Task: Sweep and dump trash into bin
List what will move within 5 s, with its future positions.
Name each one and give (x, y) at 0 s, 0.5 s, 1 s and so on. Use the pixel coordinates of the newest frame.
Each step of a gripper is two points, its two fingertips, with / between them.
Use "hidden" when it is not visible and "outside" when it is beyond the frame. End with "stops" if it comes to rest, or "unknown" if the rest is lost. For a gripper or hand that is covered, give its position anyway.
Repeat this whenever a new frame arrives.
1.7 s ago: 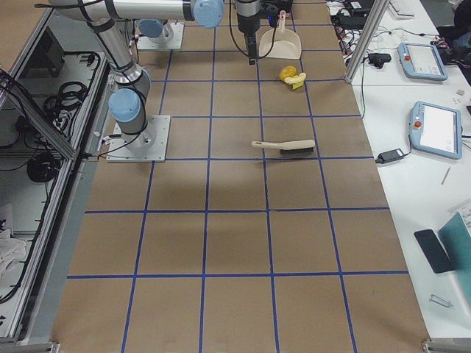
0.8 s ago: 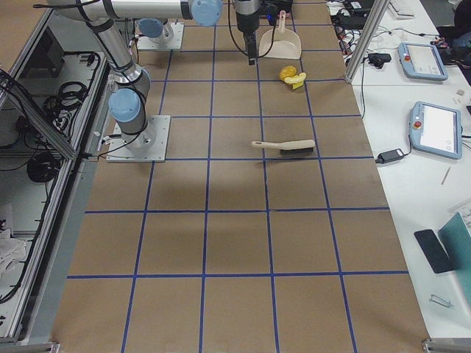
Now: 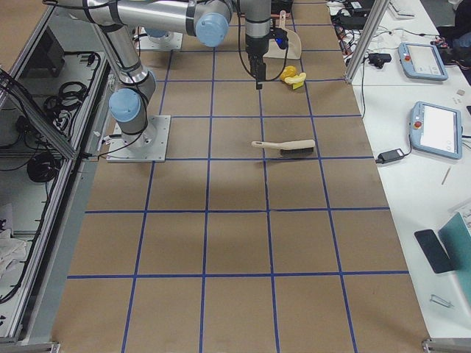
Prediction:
cream hand brush with black bristles: (286, 146) (286, 146) (286, 146) (286, 146) (286, 146) (286, 146) (286, 146) (286, 146) (287, 144) (289, 140) (291, 137)
robot's left gripper: outside outside/(271, 1) (288, 11)/(273, 11) (291, 14)/(276, 14) (292, 17)/(278, 17) (292, 19)/(277, 18) (290, 20)/(277, 20) (288, 20)/(278, 20) stops
robot's right gripper: (254, 75)/(259, 89) (256, 101)/(263, 118) (263, 126)/(265, 145) (267, 128)/(268, 146) (266, 133)/(271, 150) (264, 137)/(268, 153) (264, 140)/(267, 152) (264, 141)/(267, 152) (264, 144)/(265, 150) (264, 144)/(266, 149) (270, 136)/(271, 141)

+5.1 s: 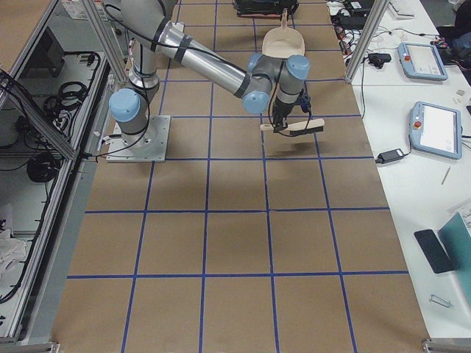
cream hand brush with black bristles: (294, 127) (295, 110) (295, 95) (292, 88) (288, 85) (285, 81) (283, 74) (280, 66) (281, 59) (282, 51) (282, 44)
round orange food piece: hidden hidden hidden (289, 73) (288, 72) (286, 70) (284, 64) (282, 58) (280, 55) (279, 54) (277, 53)
pale yellow curved food piece: hidden hidden (296, 79) (295, 79) (296, 78) (295, 75) (294, 69) (292, 63) (289, 60) (287, 59) (285, 58)
yellow and green sponge: hidden hidden (297, 85) hidden hidden hidden hidden hidden hidden hidden (285, 53)
robot's right gripper: (273, 129)/(274, 133) (278, 108)/(279, 112) (276, 93)/(276, 97) (274, 85)/(274, 89) (270, 81)/(270, 85) (266, 77)/(266, 81) (262, 69)/(262, 73) (262, 60)/(262, 64) (260, 51)/(259, 55) (260, 41)/(259, 45) (262, 31)/(261, 35)

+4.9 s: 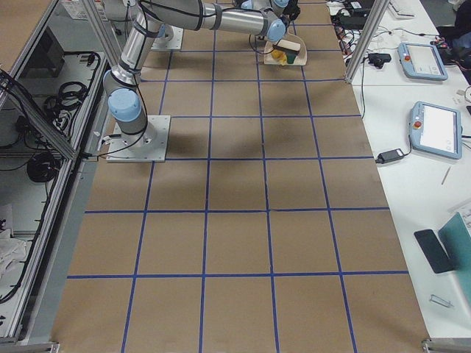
cream hand brush with black bristles: (283, 46) (281, 40) (280, 34) (280, 28) (281, 25) (281, 28) (281, 35) (285, 55) (288, 74) (289, 101) (289, 128)
beige dustpan: (286, 47) (286, 47) (286, 48) (285, 48) (285, 48) (285, 49) (285, 48) (287, 42) (290, 35) (285, 20) (280, 5)
yellow and green sponge: (285, 54) (285, 51) (284, 48) (284, 43) (287, 43) (293, 52) (291, 57) hidden hidden hidden hidden
robot's left gripper: (288, 26)/(283, 26) (288, 26)/(283, 26) (289, 26)/(283, 26) (288, 26)/(283, 26) (288, 26)/(283, 26) (288, 27)/(282, 26) (288, 27)/(282, 27) (289, 26)/(283, 26) (288, 16)/(283, 17) outside outside
robot's right gripper: (261, 34)/(260, 38) (263, 26)/(261, 30) (260, 18)/(257, 22) (262, 11)/(259, 15) (263, 7)/(260, 11) (262, 11)/(260, 15) (261, 20)/(258, 24) (262, 40)/(260, 43) (268, 67)/(267, 70) (274, 99)/(274, 103) (270, 126)/(270, 131)

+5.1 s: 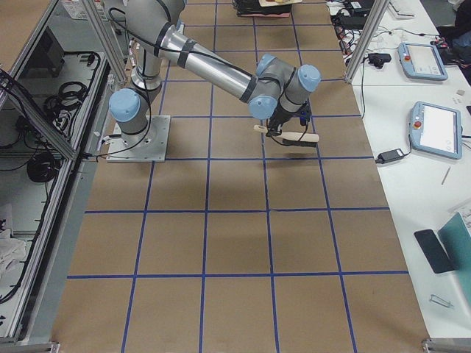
cream hand brush with black bristles: (289, 136) (288, 140) (287, 142) (287, 144) (288, 145) (286, 146) (283, 146) stops
robot's right gripper: (268, 130)/(268, 135) (265, 136)/(265, 140) (265, 138)/(266, 143) (267, 140)/(267, 145) (266, 141)/(267, 146) (266, 140)/(267, 146) (267, 137)/(268, 148) (272, 128)/(274, 144) (273, 104)/(274, 122) (269, 85)/(270, 102) (264, 67)/(267, 82)

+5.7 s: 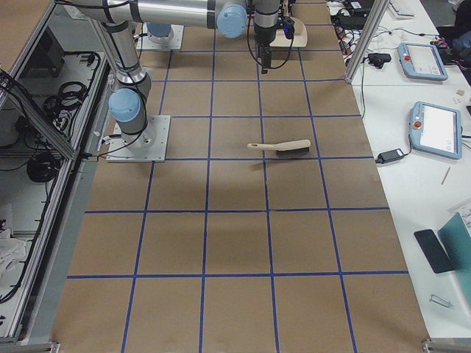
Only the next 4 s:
beige dustpan: (286, 30) (285, 35) (284, 39) stops
robot's left gripper: (288, 10)/(283, 10) (287, 16)/(281, 16) (287, 18)/(280, 18) (290, 12)/(278, 12) outside outside outside outside outside

